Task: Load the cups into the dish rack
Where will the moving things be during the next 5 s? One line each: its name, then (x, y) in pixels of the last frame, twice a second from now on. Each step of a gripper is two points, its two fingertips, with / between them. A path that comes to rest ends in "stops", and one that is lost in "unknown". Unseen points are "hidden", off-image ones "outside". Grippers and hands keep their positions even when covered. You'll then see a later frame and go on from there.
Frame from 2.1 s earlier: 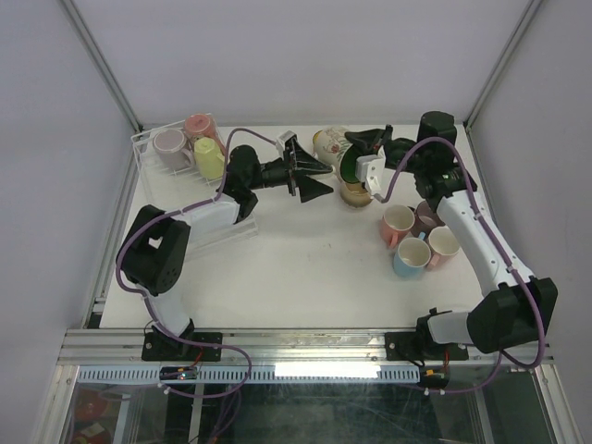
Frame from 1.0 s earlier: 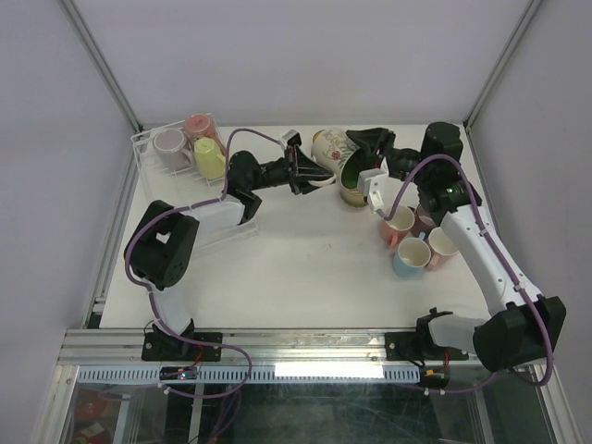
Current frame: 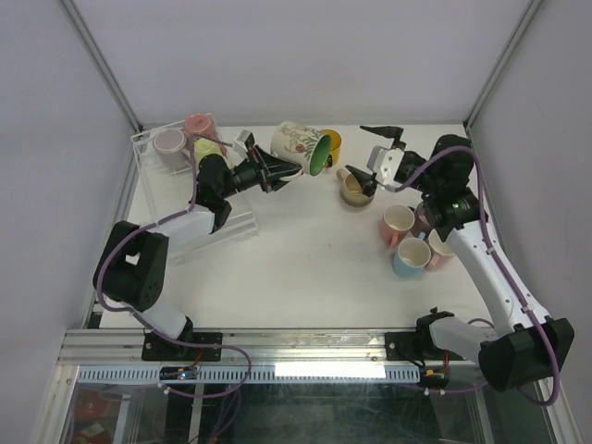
cream floral mug with green interior: (300, 149) (266, 151) (232, 152) (200, 156) (180, 171) (178, 170) (177, 168) (183, 177) (207, 183) (217, 182) (220, 181)
robot's left gripper: (301, 167)/(300, 165) (265, 164)/(265, 162) (230, 167)/(232, 164) (201, 176)/(204, 174) (186, 193)/(189, 190) (178, 194)/(181, 193) (177, 188)/(180, 187) (186, 201)/(189, 200) (211, 208)/(215, 207) (221, 200)/(224, 198) (226, 192)/(233, 187)
robot's right gripper: (345, 164)/(359, 127) (345, 157)/(363, 130) (341, 160)/(358, 137) (340, 164)/(356, 142) (341, 166)/(357, 143) (343, 168)/(358, 146) (343, 169)/(359, 148) stops

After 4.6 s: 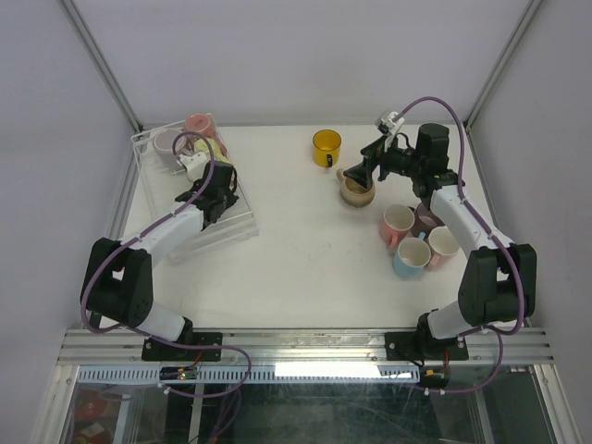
robot's left gripper: (224, 198)/(226, 197) (226, 192)/(234, 187) (222, 188)/(238, 179) (215, 189)/(217, 188) (223, 200)/(223, 200) (234, 196)/(234, 196) (232, 190)/(233, 190) (227, 191)/(233, 189) (217, 183)/(231, 177) (201, 171)/(232, 159) (202, 152)/(229, 138)
robot's right gripper: (344, 171)/(360, 152) (345, 171)/(361, 151) (345, 171)/(361, 151) (346, 172)/(361, 152) (346, 173)/(362, 153) (346, 174)/(362, 155) (348, 174)/(364, 154) (348, 176)/(363, 156) (347, 181)/(360, 161) (348, 181)/(361, 160) (359, 178)/(375, 156)

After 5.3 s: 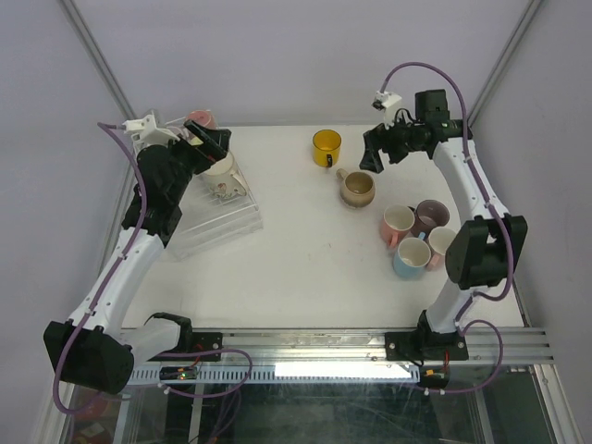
round beige mug: (356, 189) (356, 189) (356, 189) (356, 189) (356, 189) (356, 190) (357, 167) (364, 129) (361, 123) (357, 122) (352, 123)
robot's left gripper: (203, 145)/(227, 130) (209, 149)/(229, 133) (209, 148)/(228, 131) (211, 149)/(230, 133) (213, 150)/(230, 133) (216, 148)/(231, 131) (229, 145)/(239, 127) (263, 135)/(265, 117) (300, 139)/(299, 121) (310, 139)/(308, 124) (312, 140)/(310, 125)
robot's right gripper: (362, 166)/(382, 151) (359, 174)/(380, 166) (362, 177)/(379, 170) (364, 183)/(378, 178) (366, 188)/(376, 184) (370, 189)/(371, 189) (368, 163)/(370, 162) (376, 112)/(378, 110) (371, 100)/(373, 98) (367, 99)/(369, 96) (361, 99)/(362, 97)

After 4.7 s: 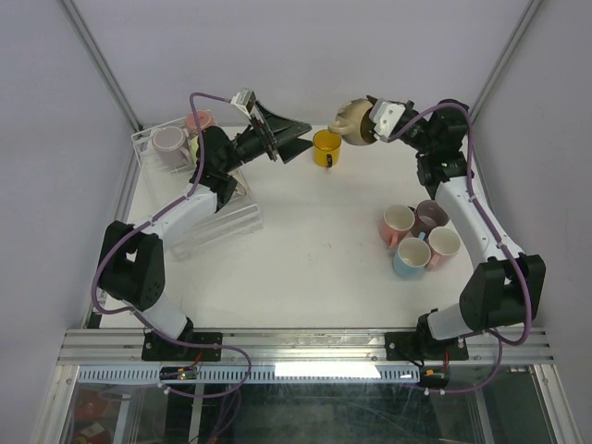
round beige mug: (355, 122) (350, 123) (346, 125) (341, 125) (340, 124) (339, 123) (334, 127) (331, 125) (333, 129) (322, 130) (304, 126)
robot's left gripper: (312, 141)/(310, 125) (313, 140)/(310, 125) (314, 139)/(309, 125) (315, 139)/(310, 126) (316, 139)/(311, 126) (316, 142)/(311, 129) (322, 150)/(320, 139) (326, 148)/(325, 145) (324, 149)/(324, 147) (306, 146)/(305, 145) (296, 146)/(296, 144)
robot's right gripper: (364, 99)/(366, 96) (358, 100)/(360, 97) (354, 101)/(356, 98) (348, 101)/(349, 99) (347, 98)/(348, 96) (346, 99)/(347, 96) (338, 103)/(339, 100) (336, 105)/(337, 103) (335, 113)/(342, 96) (337, 127)/(350, 97) (337, 134)/(352, 103)

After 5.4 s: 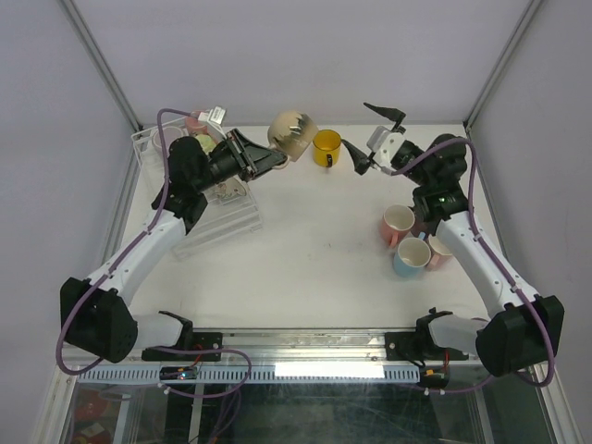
round beige mug: (291, 136) (259, 148) (235, 150) hidden hidden hidden hidden (205, 203) (208, 204) (212, 205) (214, 205)
robot's left gripper: (285, 156)/(285, 154) (256, 169)/(258, 167) (234, 172)/(236, 170) (216, 172)/(218, 170) (197, 187)/(200, 184) (201, 203)/(204, 200) (205, 205)/(207, 202) (213, 207)/(215, 204) (222, 207)/(225, 201) (228, 203)/(234, 191) (216, 185)/(234, 168)
robot's right gripper: (342, 137)/(363, 104) (337, 155)/(355, 126) (334, 162)/(350, 134) (331, 165)/(346, 140) (331, 167)/(345, 142) stops

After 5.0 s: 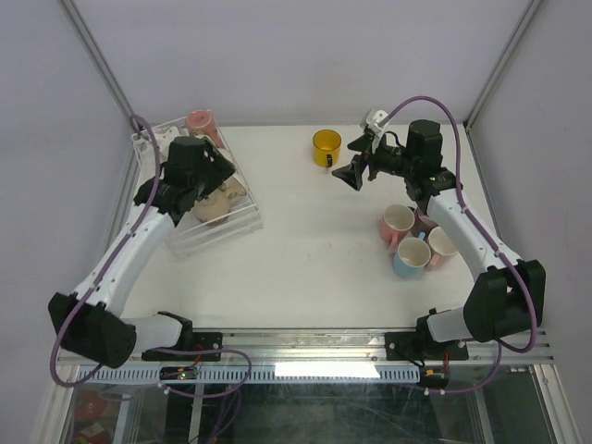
round beige mug: (214, 205) (214, 205) (217, 206) (220, 207) (222, 209) (224, 209) (225, 208) (227, 207) stops
robot's left gripper: (212, 182)/(230, 166) (181, 188)/(184, 186) (193, 201)/(196, 198) (204, 201)/(207, 198) (206, 198)/(212, 194) (196, 209)/(197, 208) (205, 214)/(206, 213) (205, 195)/(207, 193) (204, 218)/(205, 217) (208, 219)/(210, 217) (216, 191)/(218, 189)

